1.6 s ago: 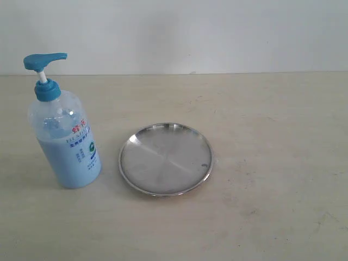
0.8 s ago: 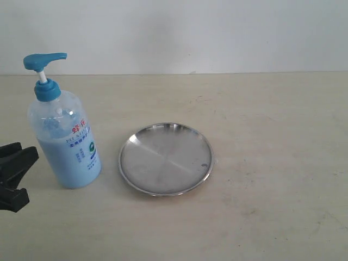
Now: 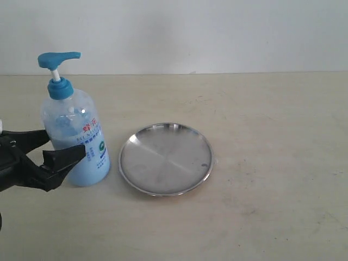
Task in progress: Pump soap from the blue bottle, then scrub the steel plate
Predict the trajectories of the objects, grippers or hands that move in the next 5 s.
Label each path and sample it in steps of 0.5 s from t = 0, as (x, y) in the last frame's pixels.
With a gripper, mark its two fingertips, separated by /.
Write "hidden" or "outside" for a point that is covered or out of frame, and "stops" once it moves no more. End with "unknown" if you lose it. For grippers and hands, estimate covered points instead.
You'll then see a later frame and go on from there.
blue soap pump bottle: (75, 129) (72, 123) (69, 118) (66, 112) (60, 107) (60, 107) (60, 107) (60, 107) (60, 107) (61, 106) (66, 106)
robot's left gripper: (51, 134)/(83, 148) (62, 130)/(92, 140) (41, 121)/(75, 122) (52, 120)/(84, 128) (37, 114)/(79, 123) (43, 118)/(83, 130) (43, 113)/(84, 125) (43, 113)/(84, 125) (40, 110)/(82, 125) (54, 109)/(92, 123) (60, 106)/(91, 118)

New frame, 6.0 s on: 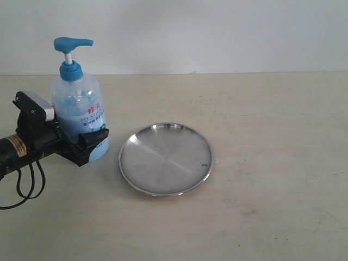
blue soap pump bottle: (80, 109) (90, 116) stops
robot's left gripper: (84, 110)/(108, 131) (97, 117)/(117, 143) (95, 116)/(113, 145) stops
robot's right gripper: outside (283, 31)/(284, 30) (197, 2)/(198, 2) (101, 30)/(102, 30) (72, 51)/(72, 51) (100, 39)/(100, 39) (93, 39)/(93, 39) (84, 47)/(84, 47) (87, 52)/(87, 52) (83, 94)/(83, 94) (61, 49)/(61, 49)

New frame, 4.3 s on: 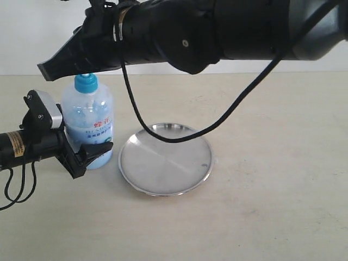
blue soap pump bottle: (88, 117) (89, 116) (89, 115) (81, 111) (74, 108) stops
robot's left gripper: (94, 116)/(112, 145) (94, 115)/(112, 144) (93, 114)/(112, 143) (77, 110)/(103, 124) (77, 111)/(104, 124) (77, 110)/(104, 124) (71, 104)/(105, 121) (61, 83)/(99, 103) outside/(43, 69) outside outside
robot's right gripper: (78, 59)/(79, 59) (82, 98)/(82, 98) (50, 5)/(50, 5) outside outside (274, 152)/(274, 152) (274, 150)/(274, 150) (275, 155)/(275, 155) (276, 157)/(276, 157) (277, 157)/(277, 157) (199, 129)/(199, 129)

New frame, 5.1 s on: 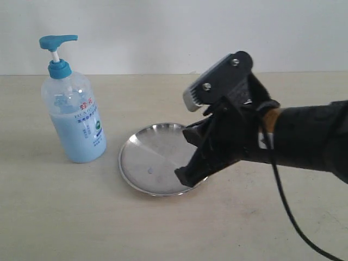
robot's right gripper: (187, 133)/(187, 133) (156, 126)/(156, 126) (177, 134)/(177, 134) (165, 136)/(165, 136) (168, 145)/(168, 145) (201, 115)/(201, 115) (192, 109)/(192, 109) (190, 129)/(190, 129) (181, 127)/(181, 127) outside outside

